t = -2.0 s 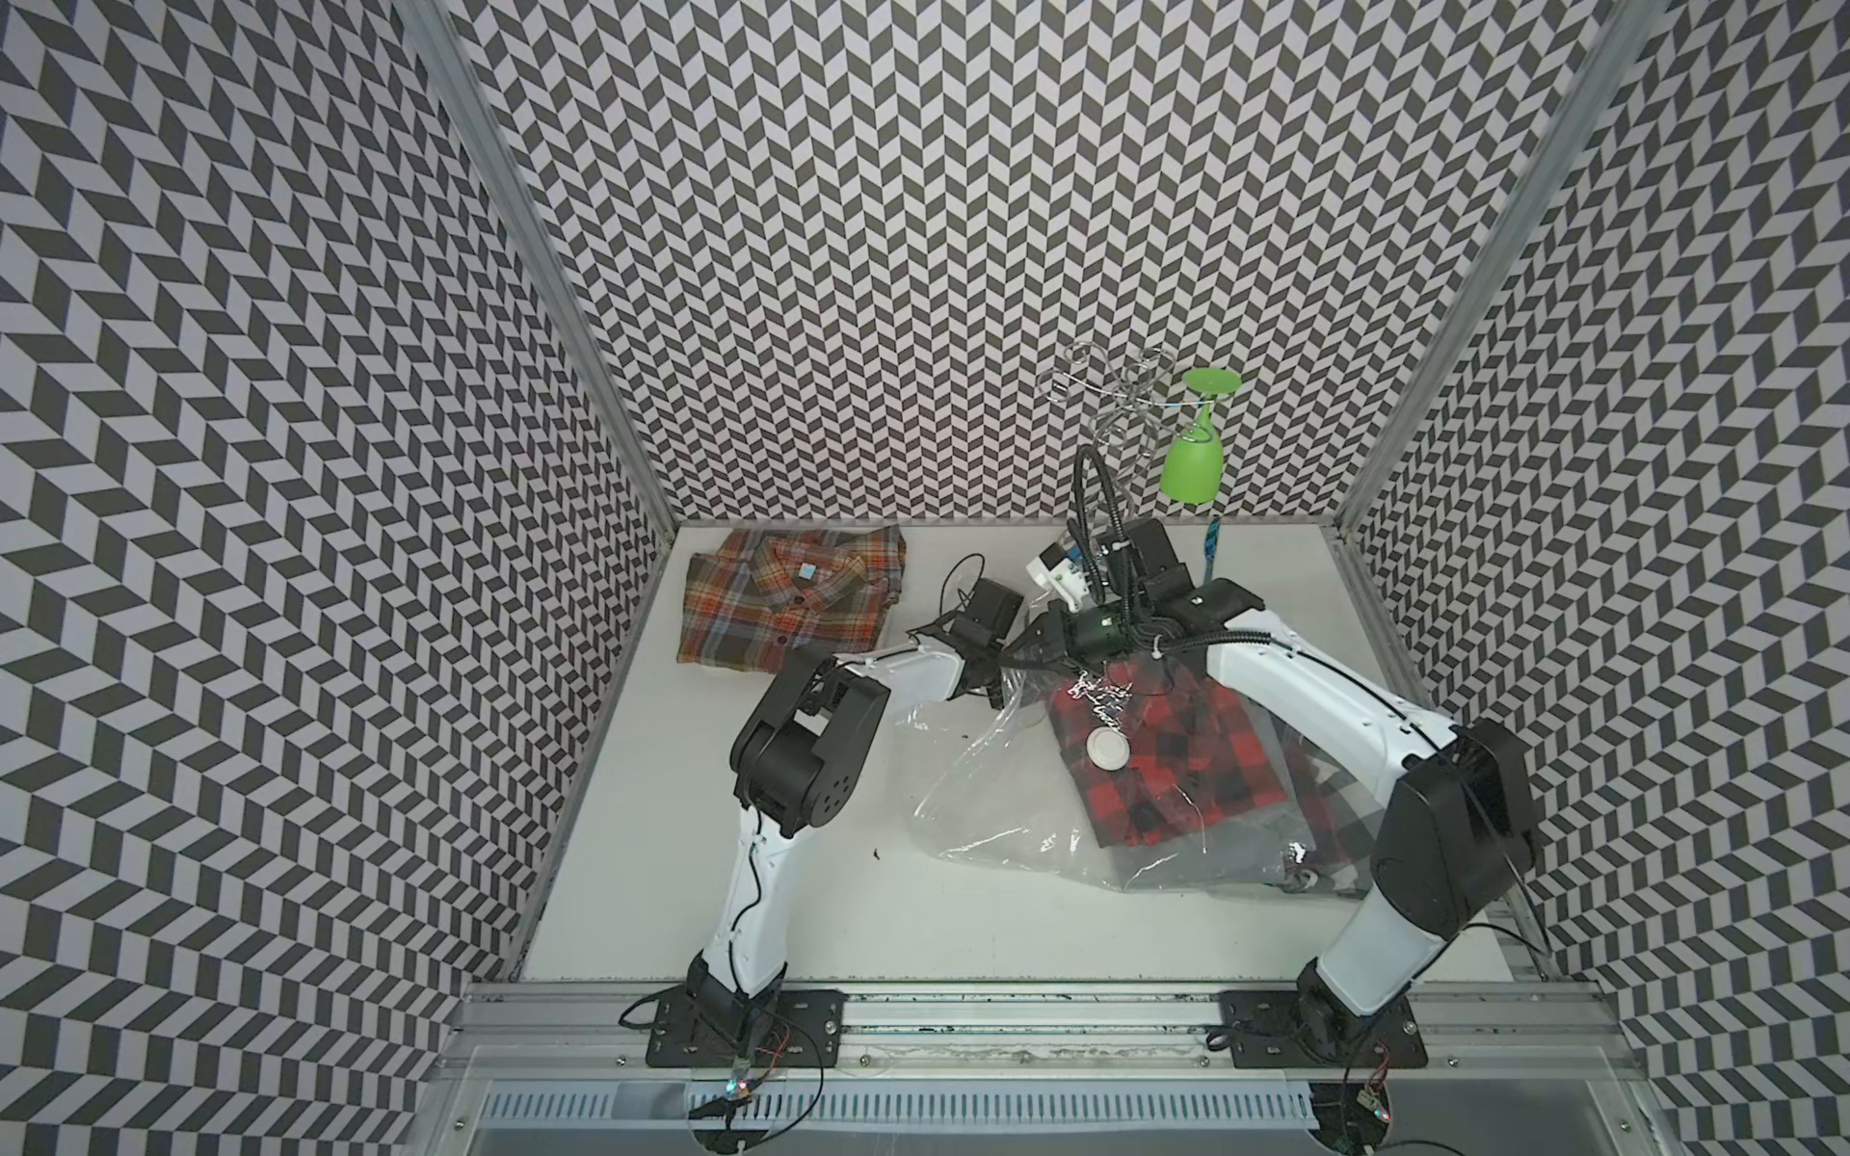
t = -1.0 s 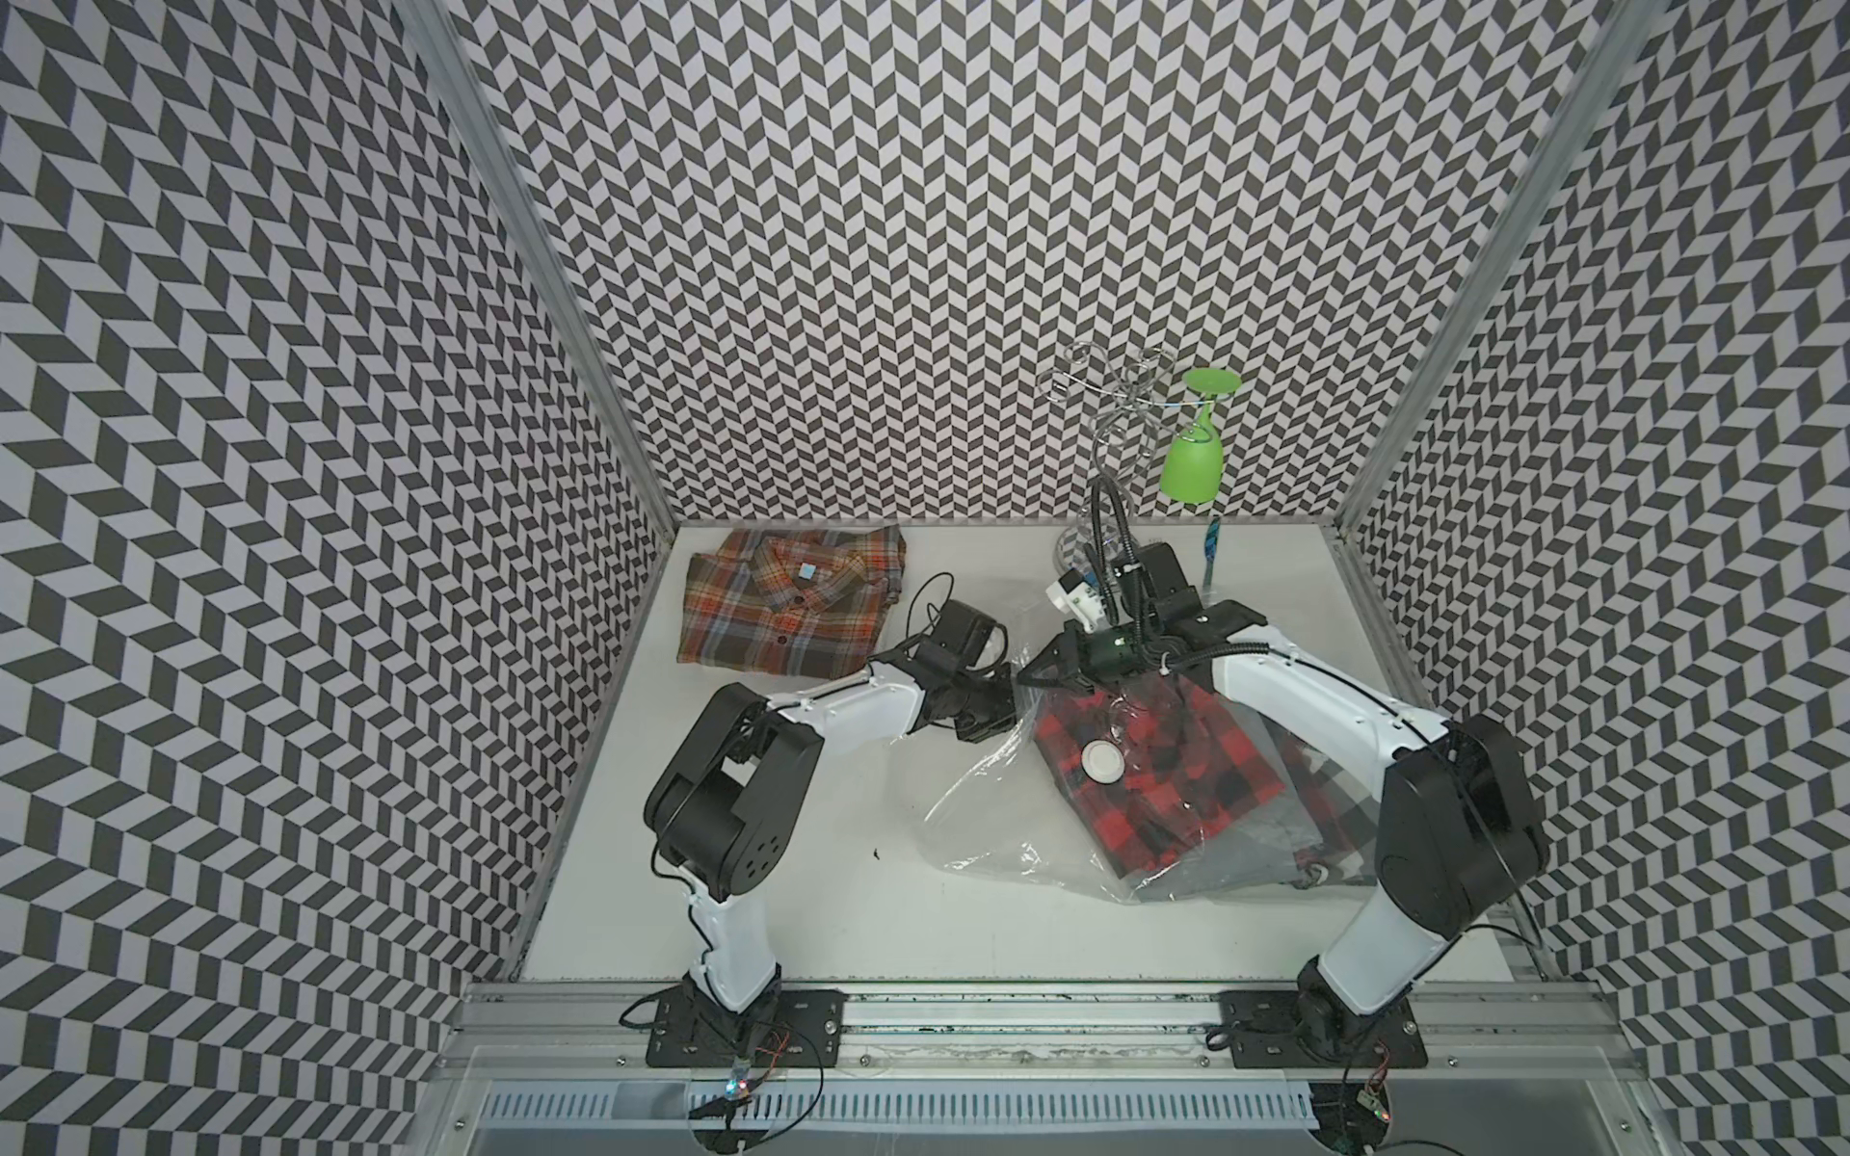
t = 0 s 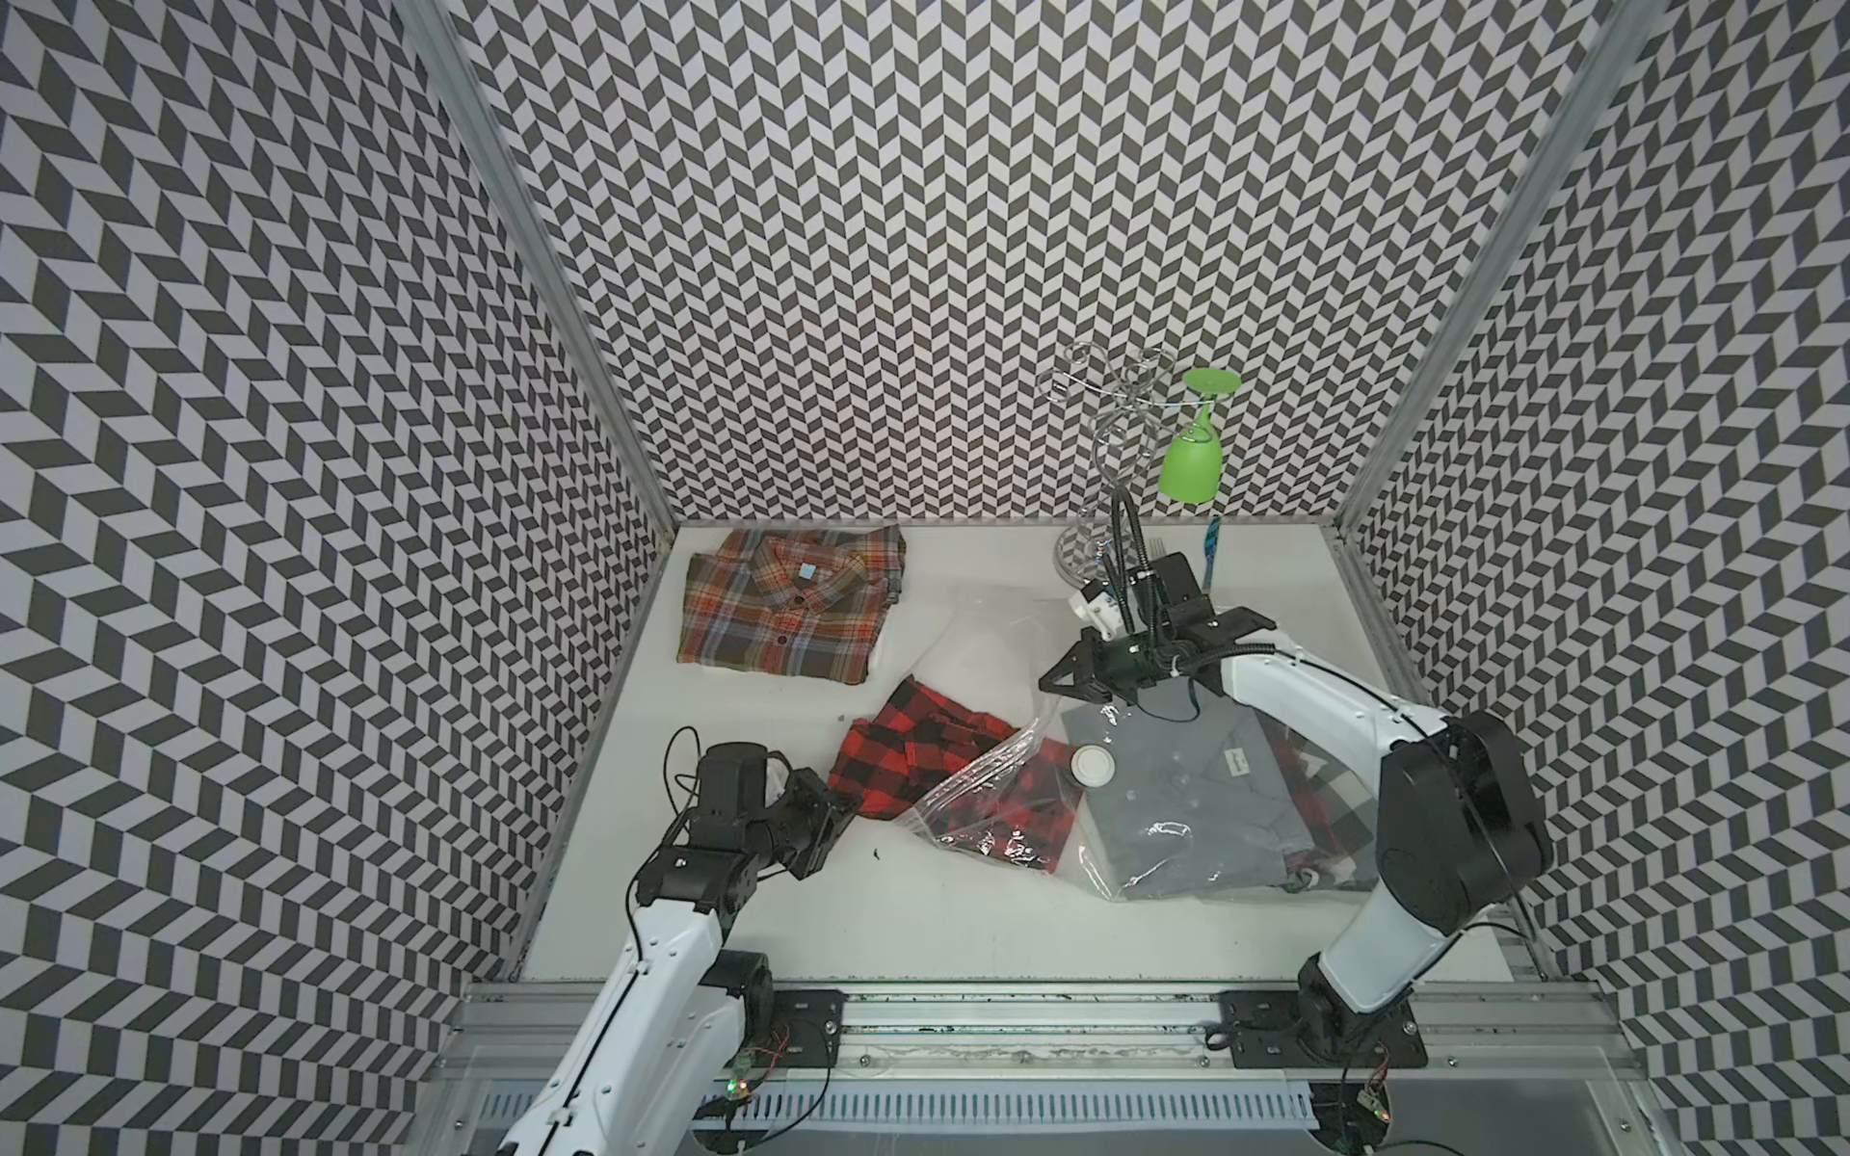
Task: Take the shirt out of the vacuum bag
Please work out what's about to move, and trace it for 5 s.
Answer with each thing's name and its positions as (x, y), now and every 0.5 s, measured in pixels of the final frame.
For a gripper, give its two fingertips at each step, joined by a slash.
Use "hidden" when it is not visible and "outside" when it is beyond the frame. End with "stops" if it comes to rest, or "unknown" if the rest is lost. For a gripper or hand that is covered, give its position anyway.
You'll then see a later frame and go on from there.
left gripper: (856, 803)/(850, 812) (853, 728)/(821, 780) (866, 717)/(841, 762) (879, 715)/(858, 754) (890, 739)/(867, 770) (890, 745)/(882, 756) (886, 696)/(877, 709) (864, 724)/(847, 760) (863, 745)/(842, 797) (883, 743)/(858, 785) (890, 757)/(874, 779)

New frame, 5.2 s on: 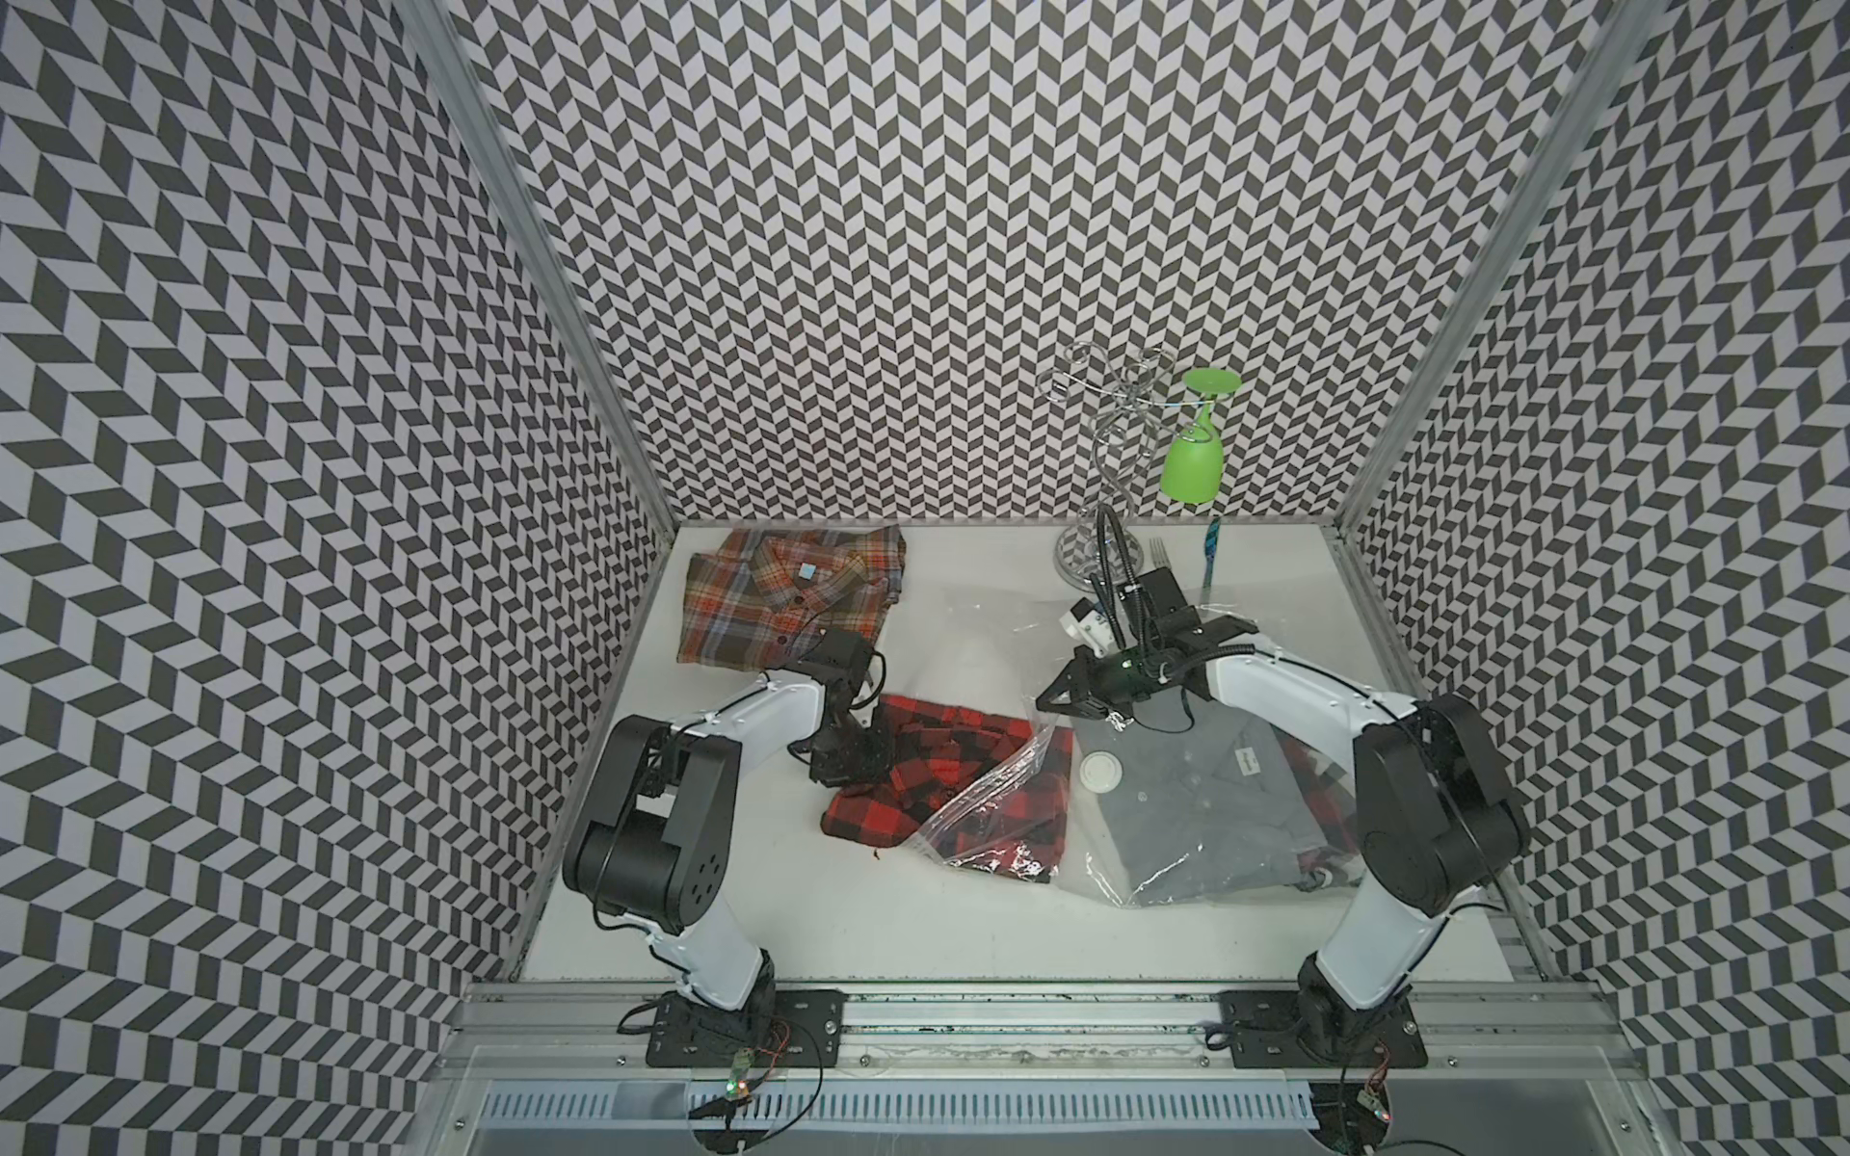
red and black plaid shirt: (951, 786) (941, 759) (903, 687) (873, 593) (847, 547) (837, 536) (856, 536) (846, 552) (819, 577) (799, 591) (789, 598)
left gripper: (890, 763)/(879, 777) (880, 736)/(875, 745) (858, 655)/(855, 663) (849, 546)/(846, 555) (830, 487)/(827, 496) (821, 475)/(819, 484) (834, 481)/(831, 490) (814, 498)/(811, 506) (774, 501)/(762, 519) (739, 487)/(712, 522) (780, 531)/(748, 575)

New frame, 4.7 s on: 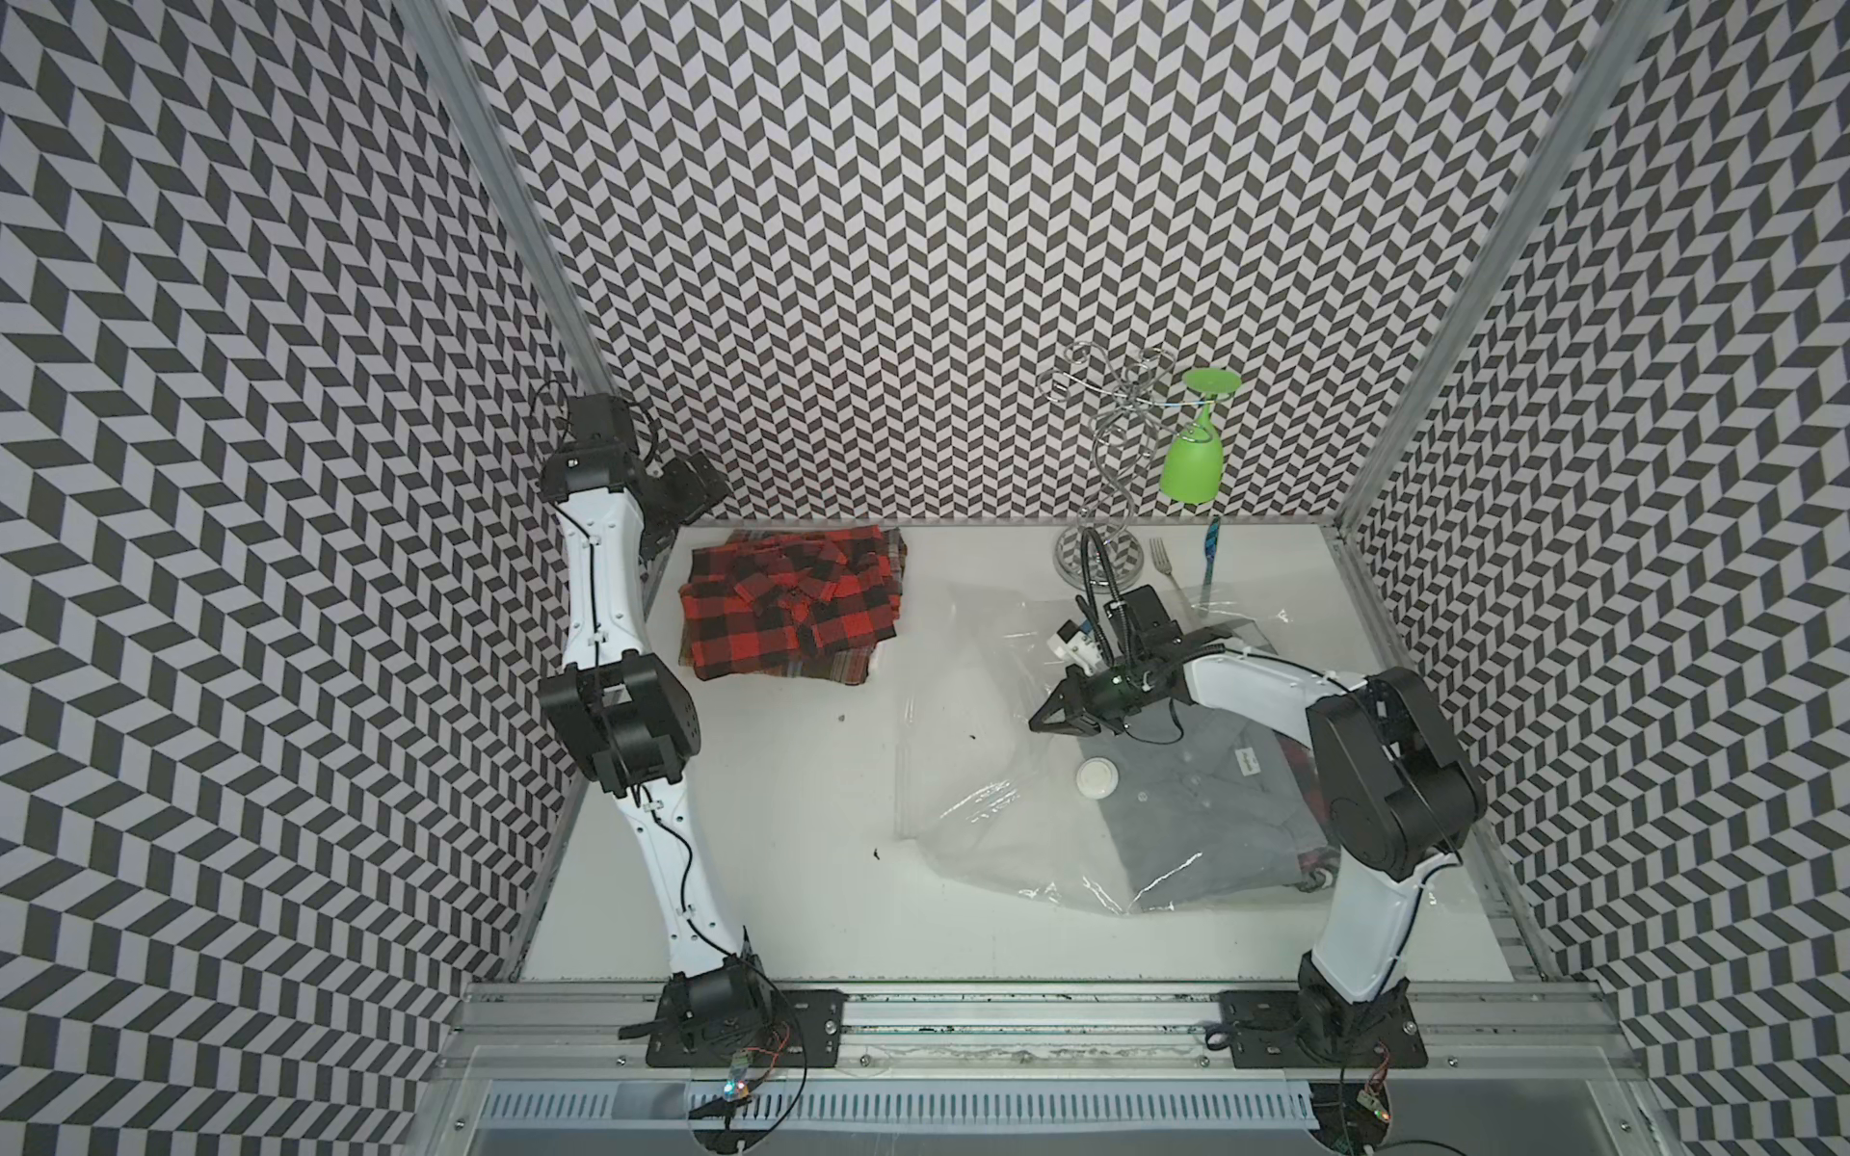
left gripper: (723, 480)/(688, 523) (830, 577)/(802, 620) (941, 650)/(915, 685) (1003, 698)/(978, 727) (1032, 740)/(1008, 769) (1063, 735)/(1031, 768) (1076, 731)/(1039, 766) stops
right gripper: (1029, 722)/(1032, 728) (1025, 706)/(1028, 712) (1016, 691)/(1019, 696) (993, 688)/(996, 694) (963, 693)/(966, 698) (964, 670)/(974, 692) (1139, 600)/(1155, 621) (1269, 584)/(1263, 601) (1280, 604)/(1272, 633) (1294, 602)/(1286, 633) (1297, 599)/(1286, 627)

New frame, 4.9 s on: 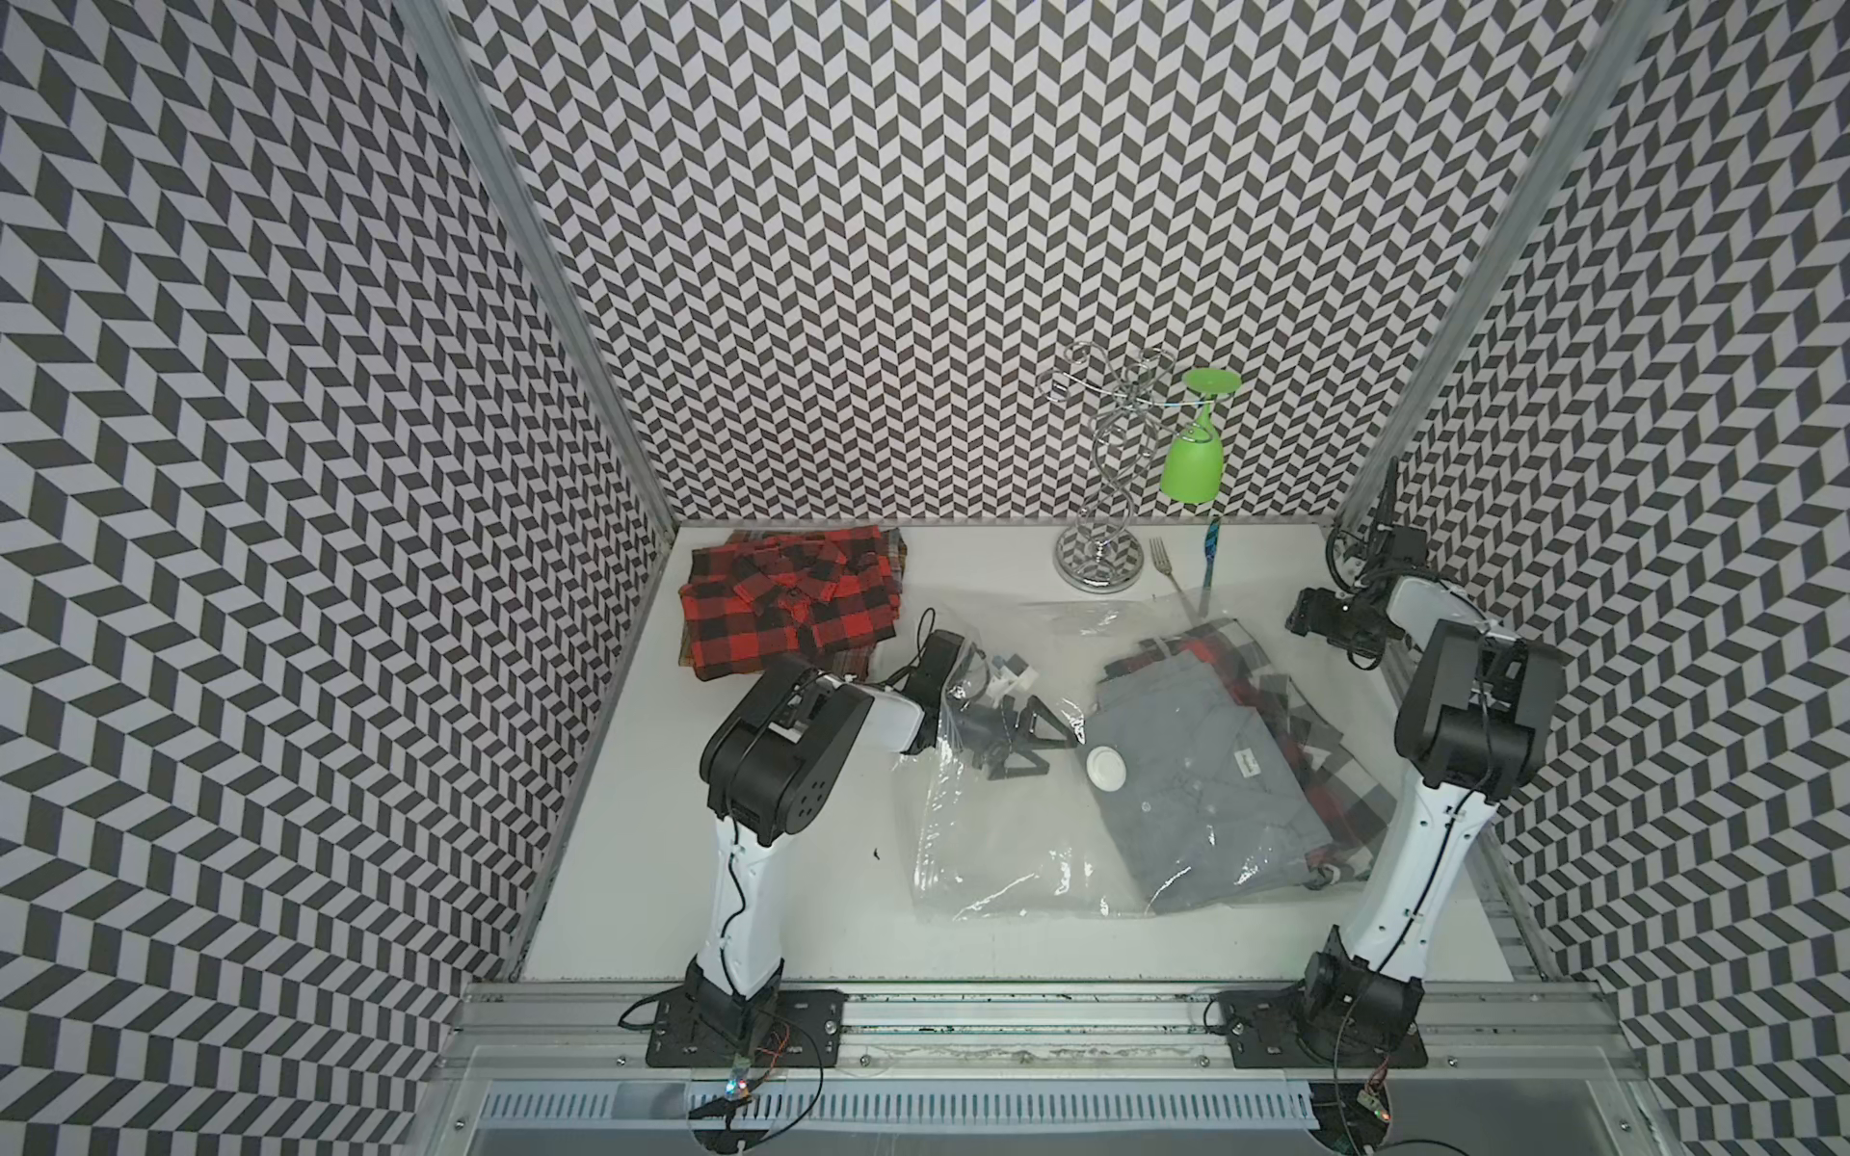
clear vacuum bag: (1145, 754) (1146, 756) (1147, 758) (1149, 755) (1156, 732) (1162, 714) (1159, 723) (1155, 735) stops
grey shirt: (1202, 783) (1199, 787) (1196, 791) (1187, 792) (1156, 776) (1121, 763) (1109, 773) (1098, 781) stops
red and black plaid shirt: (1237, 760) (1236, 763) (1235, 766) (1229, 765) (1201, 748) (1171, 737) (1156, 748) (1144, 758) stops
black and white plaid shirt: (1272, 760) (1272, 760) (1272, 760) (1266, 755) (1235, 729) (1202, 708) (1186, 724) (1174, 740) stops
left gripper: (1081, 740)/(1049, 769) (1081, 739)/(1050, 769) (1081, 738)/(1051, 769) (1075, 735)/(1047, 767) (1045, 723)/(1019, 757) (1015, 714)/(994, 749) (1007, 720)/(983, 757) (1003, 727)/(977, 762) (1020, 737)/(992, 760) (1019, 740)/(1004, 753) (1017, 738)/(1011, 747)
right gripper: (1298, 598)/(1286, 627) (1293, 603)/(1285, 624) (1288, 609)/(1284, 621) (1280, 604)/(1280, 610) (1264, 559)/(1266, 565) (1252, 520)/(1254, 526) (1263, 544)/(1266, 550) (1273, 571)/(1279, 580) (1289, 588)/(1312, 617) (1282, 545)/(1309, 583) (1150, 602)/(1177, 635)

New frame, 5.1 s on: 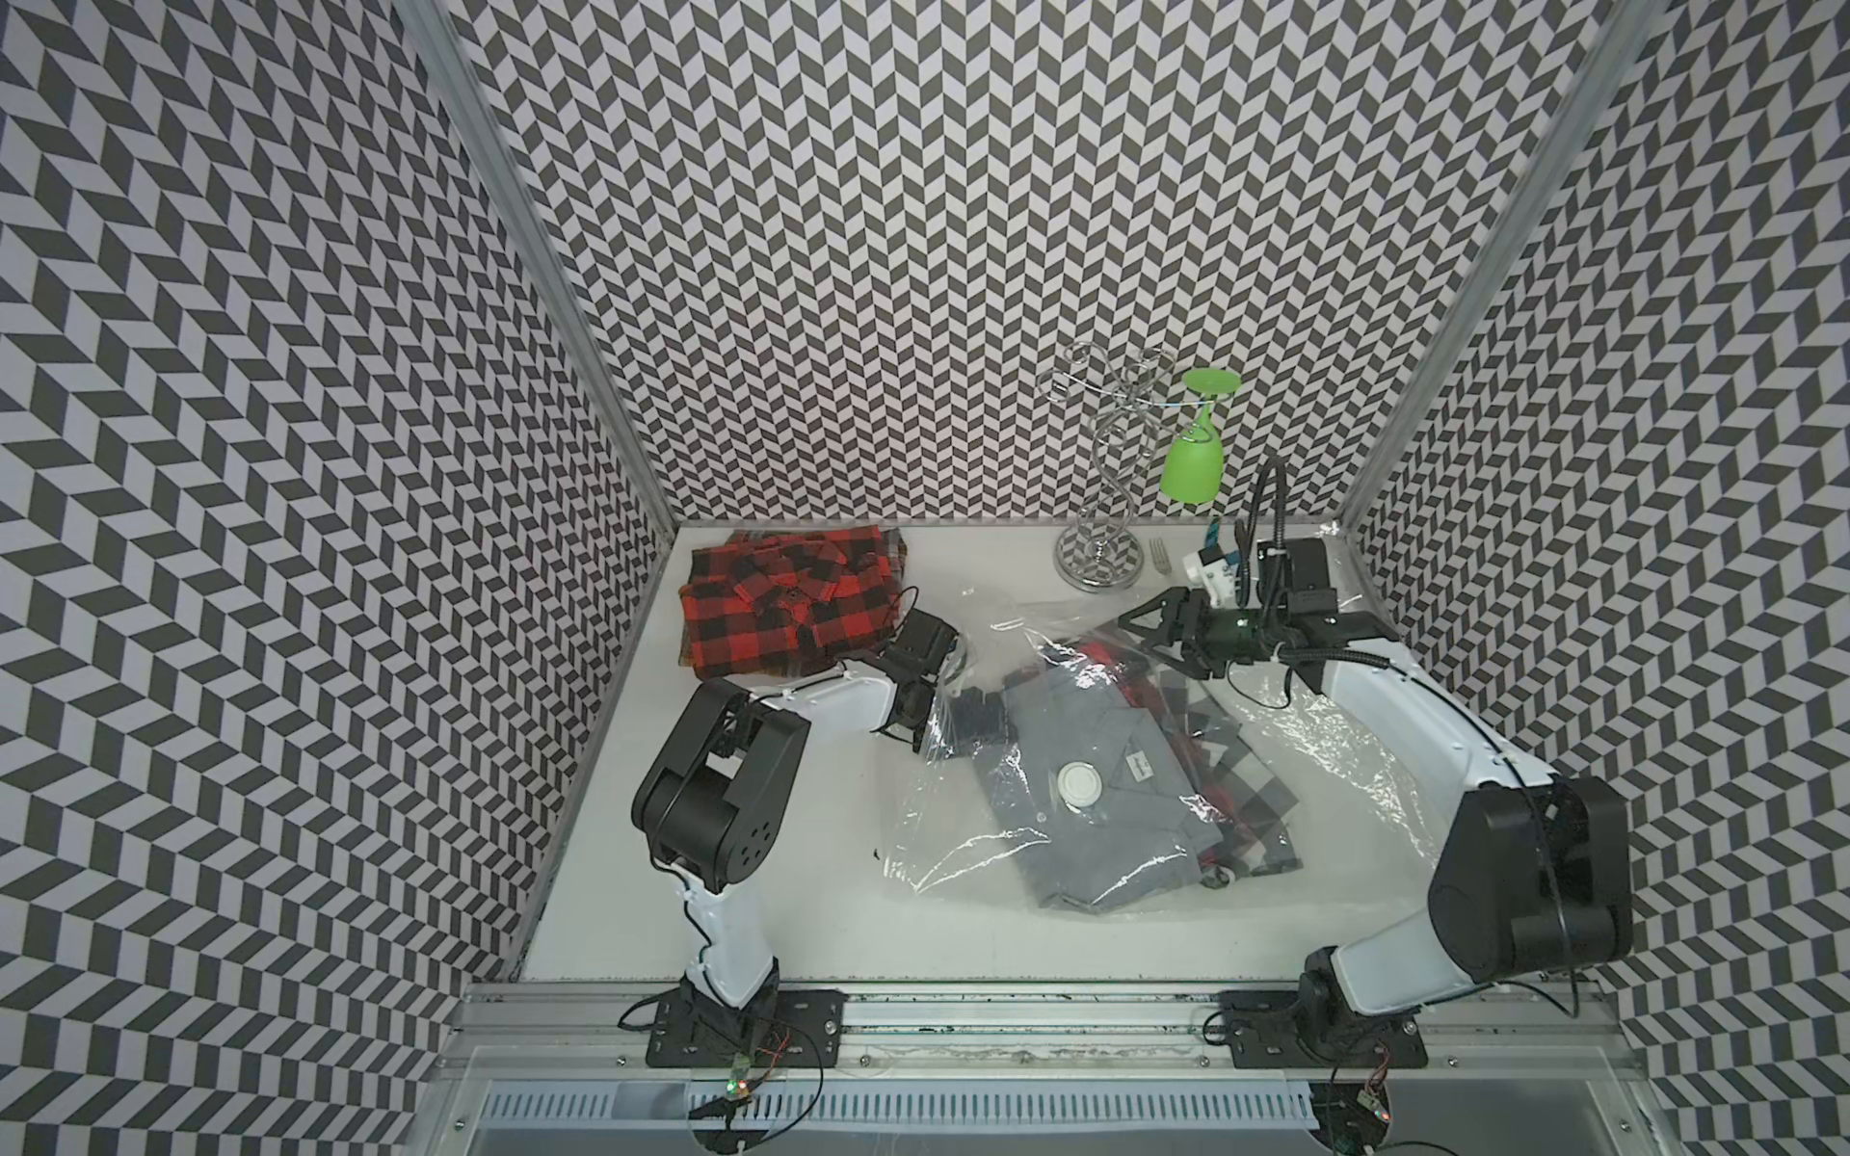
clear vacuum bag: (1151, 746) (1151, 747) (1151, 748) (1148, 746) (1144, 742) (1138, 740) (1128, 742) (1118, 740) stops
grey shirt: (1096, 783) (1096, 787) (1096, 791) (1092, 785) (1087, 777) (1075, 772) (1054, 772) (1019, 768) (967, 766) (915, 766) (893, 775)
red and black plaid shirt: (1142, 763) (1142, 767) (1142, 771) (1139, 768) (1135, 763) (1127, 759) (1113, 758) (1094, 754) (1083, 752) stops
black and white plaid shirt: (1174, 751) (1174, 753) (1174, 754) (1172, 754) (1169, 754) (1163, 755) (1150, 756) (1135, 757) stops
left gripper: (1017, 737)/(1012, 746) (1007, 746)/(1001, 755) (996, 755)/(991, 764) (996, 743)/(991, 751) (999, 725)/(993, 733) (990, 715)/(985, 724) (964, 718)/(960, 727) (920, 723)/(917, 732) (866, 739)/(863, 748) (816, 761)/(813, 770) (795, 777)/(785, 795)
right gripper: (1119, 618)/(1145, 650) (1124, 639)/(1145, 674) (1129, 660)/(1145, 698) (1136, 677)/(1148, 706) (1143, 693)/(1151, 711) (1150, 705)/(1156, 716) (1158, 710)/(1161, 720) (1177, 717)/(1180, 725) (1222, 719)/(1225, 725) (1236, 720)/(1239, 725) (1244, 720)/(1247, 725)

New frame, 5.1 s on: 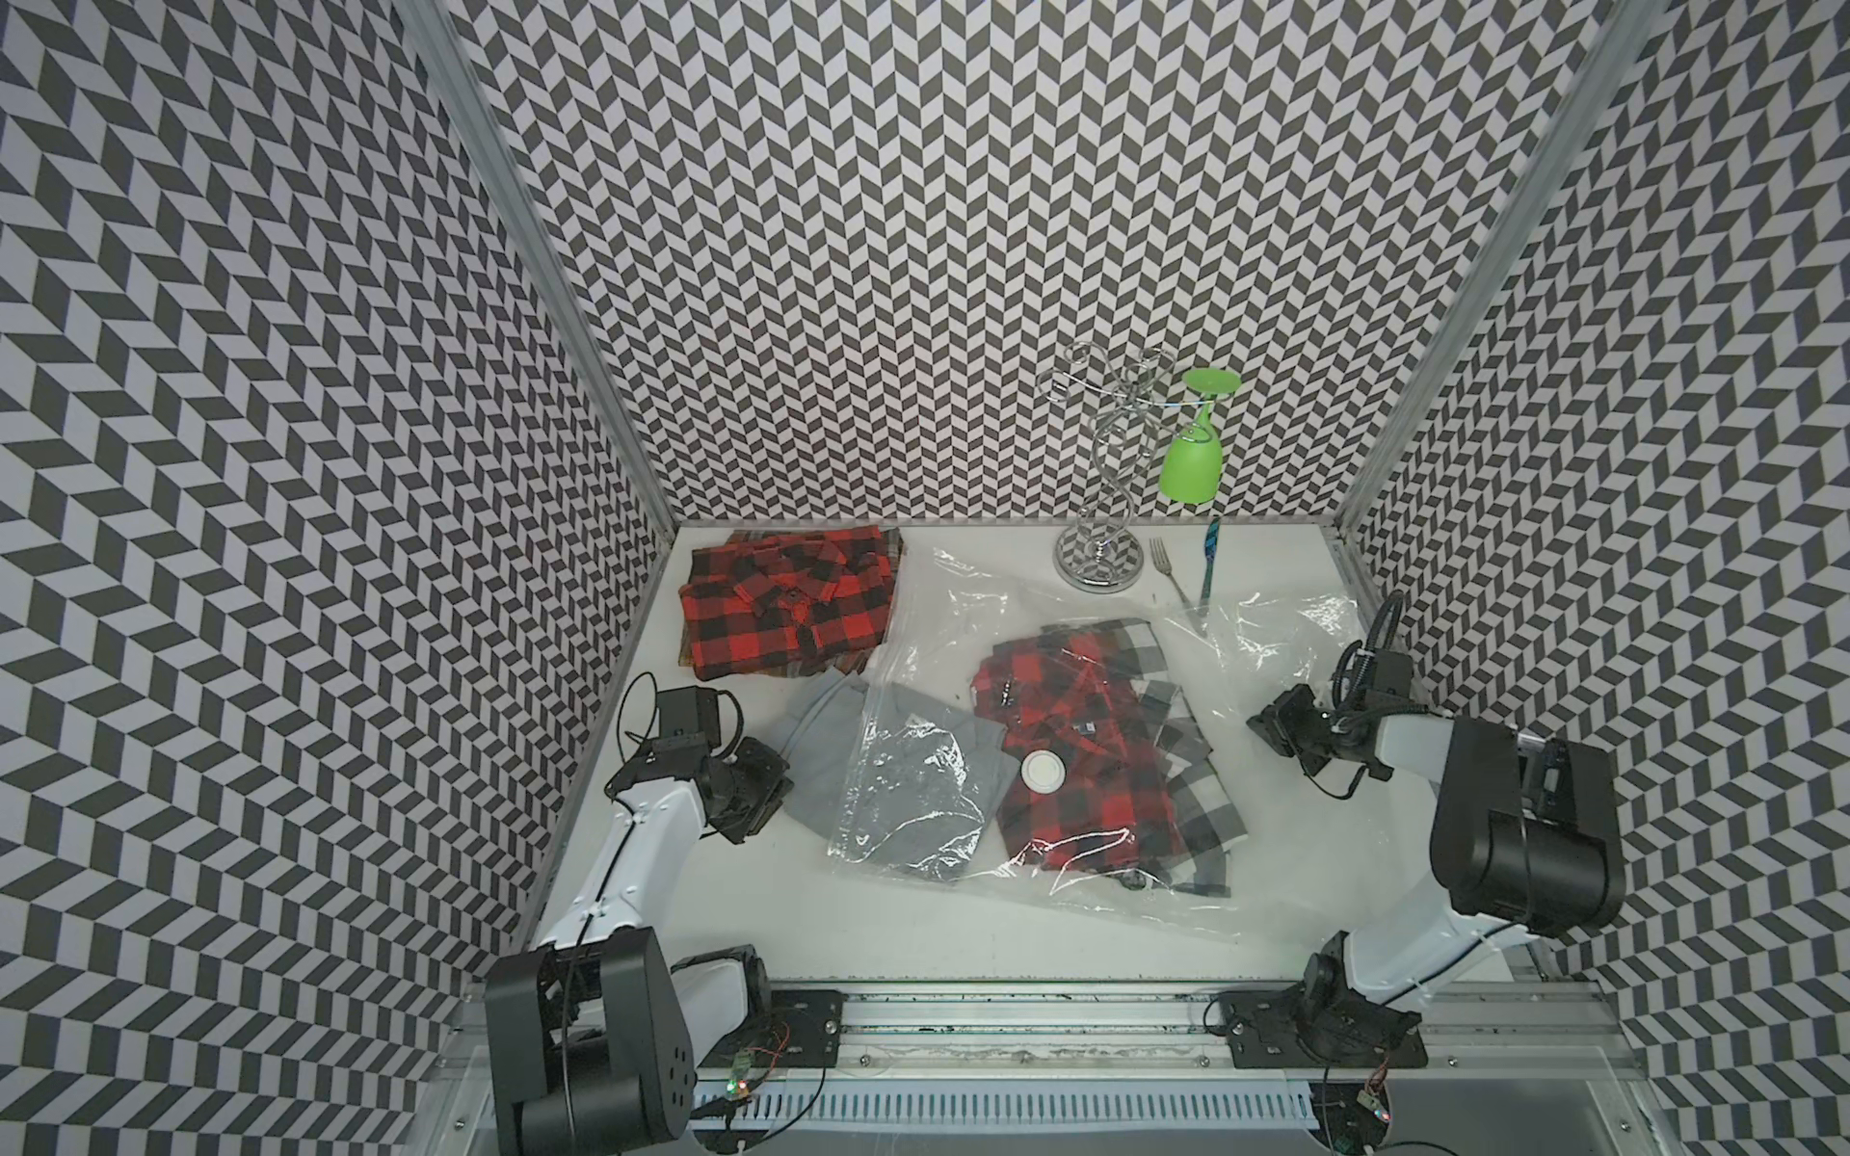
grey shirt: (890, 777) (888, 779) (887, 780) (887, 780) (887, 780) (887, 780) (883, 776) (861, 740) (826, 685) (814, 628) (809, 572)
left gripper: (792, 780)/(781, 801) (811, 685)/(781, 720) (835, 678)/(795, 707) (854, 708)/(806, 717) (849, 708)/(806, 717) (843, 710)/(819, 717) (828, 707)/(817, 712) (812, 673)/(806, 681) (802, 621)/(797, 629) (798, 566)/(792, 575) (795, 512)/(789, 520)
right gripper: (1246, 720)/(1249, 725) (1225, 687)/(1247, 715) (1187, 649)/(1220, 685) (1135, 631)/(1173, 662) (1133, 633)/(1170, 665) (1131, 635)/(1168, 667) (1128, 642)/(1163, 672) (1123, 651)/(1155, 680) (1117, 662)/(1146, 689) stops

